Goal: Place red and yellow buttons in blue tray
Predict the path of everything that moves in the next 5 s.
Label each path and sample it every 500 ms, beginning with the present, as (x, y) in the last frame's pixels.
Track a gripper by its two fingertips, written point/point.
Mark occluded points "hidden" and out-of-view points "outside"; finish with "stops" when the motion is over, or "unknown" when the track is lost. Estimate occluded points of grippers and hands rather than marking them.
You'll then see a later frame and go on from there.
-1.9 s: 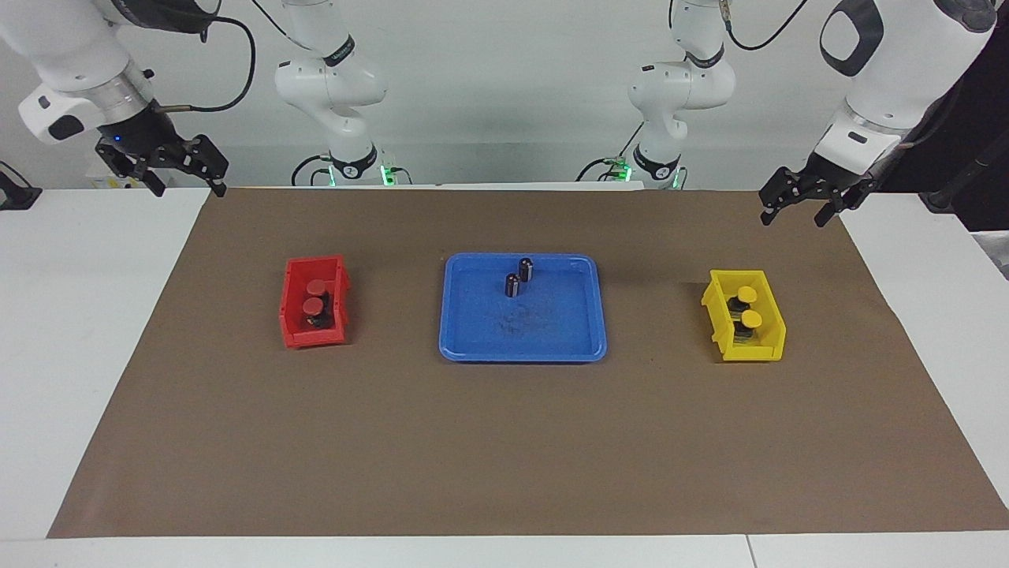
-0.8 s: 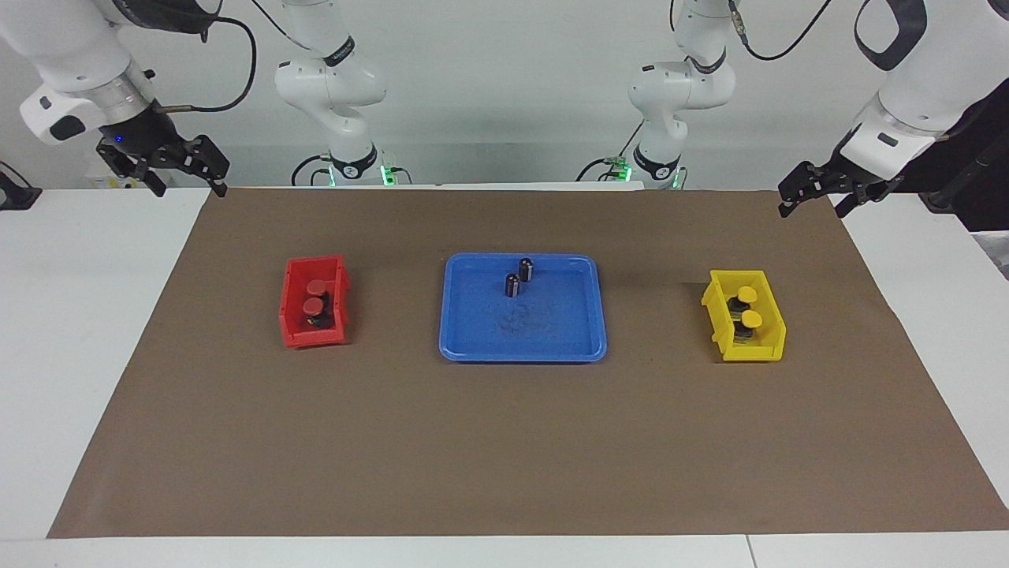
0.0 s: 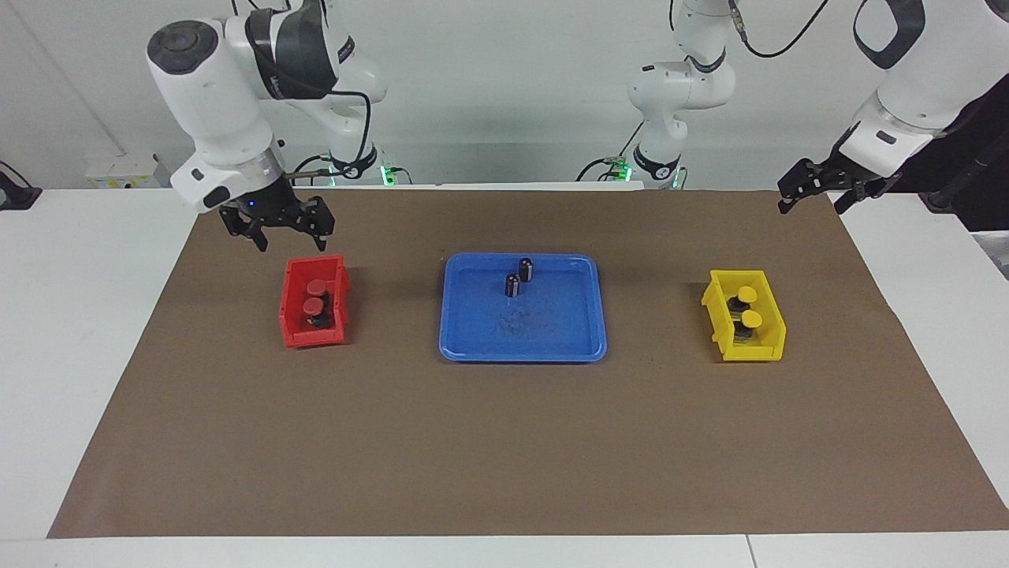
red push button: (317, 312) (317, 312) (317, 312) (317, 312) (317, 312) (313, 307) (343, 298) (453, 300) (501, 312) (512, 317) (515, 317)
robot's left gripper: (786, 209)/(838, 208) (785, 208)/(837, 207) (772, 211)/(825, 212) (770, 216)/(824, 217) (768, 216)/(821, 217) (774, 221)/(826, 221) (767, 273)/(809, 272) (753, 307)/(787, 305) (743, 315)/(776, 313) (740, 325)/(767, 324) (746, 328)/(764, 326)
robot's right gripper: (268, 254)/(322, 254) (294, 301)/(333, 301) (296, 309)/(328, 309) (290, 310)/(322, 310) (295, 313)/(324, 312) (300, 313)/(320, 313) (297, 292)/(319, 291) (458, 295)/(479, 298) (496, 316)/(515, 319) (500, 312)/(526, 316) (387, 289)/(437, 293)

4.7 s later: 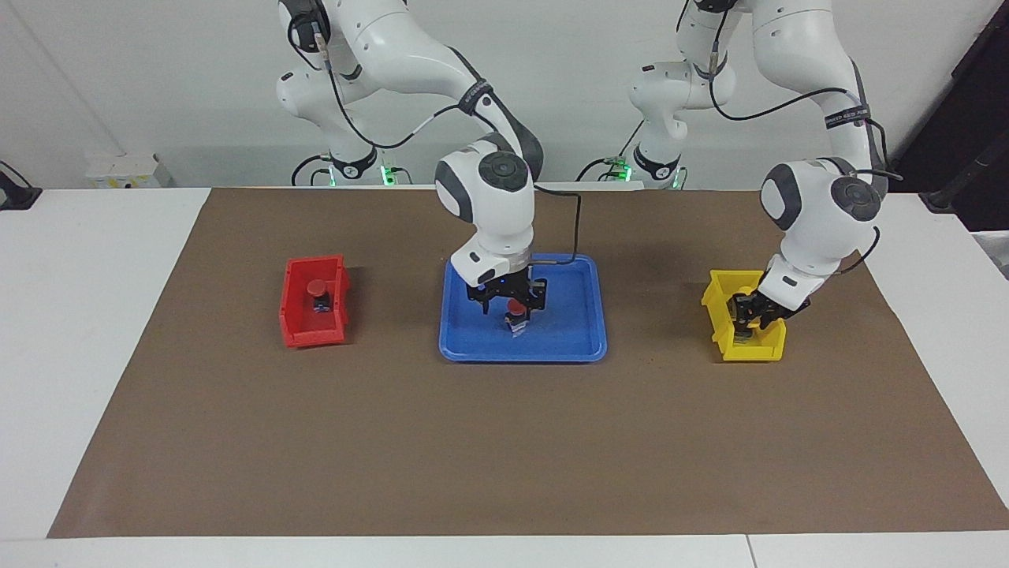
red push button: (318, 295) (318, 295) (318, 295) (318, 295) (318, 295) (318, 295) (313, 290) (358, 285) (456, 302) (470, 314) (473, 317)
yellow push button: (747, 325) (732, 314) (717, 304) (594, 304) (550, 314) stops
robot's left gripper: (743, 327)/(761, 326) (756, 323)/(775, 321) (729, 301)/(750, 298) (572, 305)/(592, 303) (542, 319)/(560, 317) (539, 314)/(562, 311) (552, 288)/(599, 282) (701, 244)/(754, 244) (759, 265)/(800, 267) (744, 284)/(778, 285) (738, 295)/(772, 296)
robot's right gripper: (485, 314)/(525, 319) (329, 271)/(378, 271) (282, 273)/(319, 269) (294, 292)/(325, 288) (300, 298)/(329, 295) (304, 297)/(330, 293) (307, 295)/(324, 292) (347, 282)/(366, 280) (450, 307)/(467, 307) (462, 315)/(481, 315) (402, 307)/(448, 312)

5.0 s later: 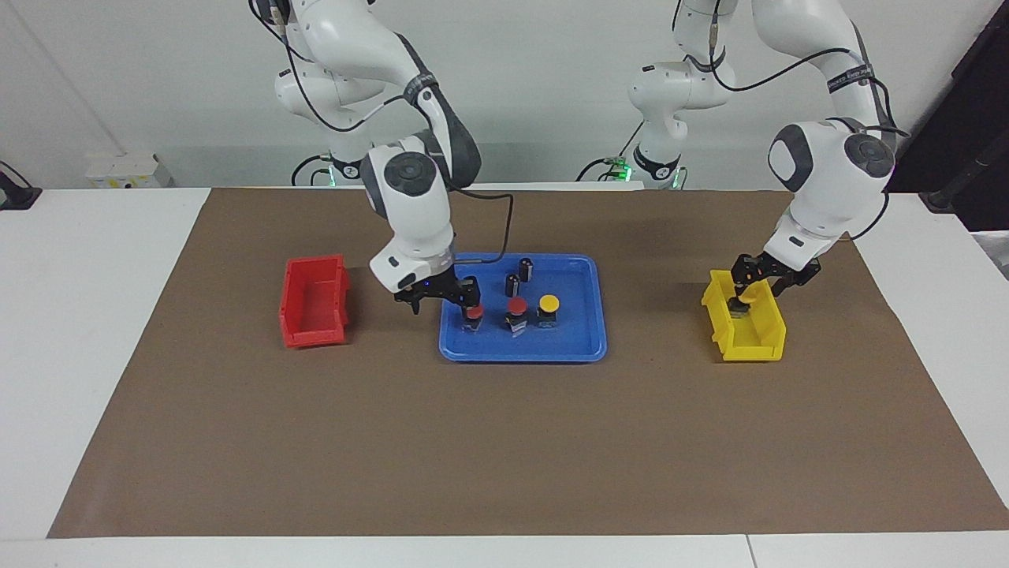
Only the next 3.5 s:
yellow push button: (743, 301) (743, 301) (744, 301) (735, 290) (668, 289) (595, 306) (584, 310) (583, 311)
robot's left gripper: (739, 294)/(773, 294) (730, 297)/(762, 298) (738, 300)/(756, 300) (768, 270)/(789, 271) (641, 284)/(662, 284) (584, 303)/(603, 303) (576, 309)/(595, 309) (570, 299)/(614, 300)
robot's right gripper: (411, 311)/(457, 315) (297, 239)/(350, 247) (191, 209)/(248, 213) stops

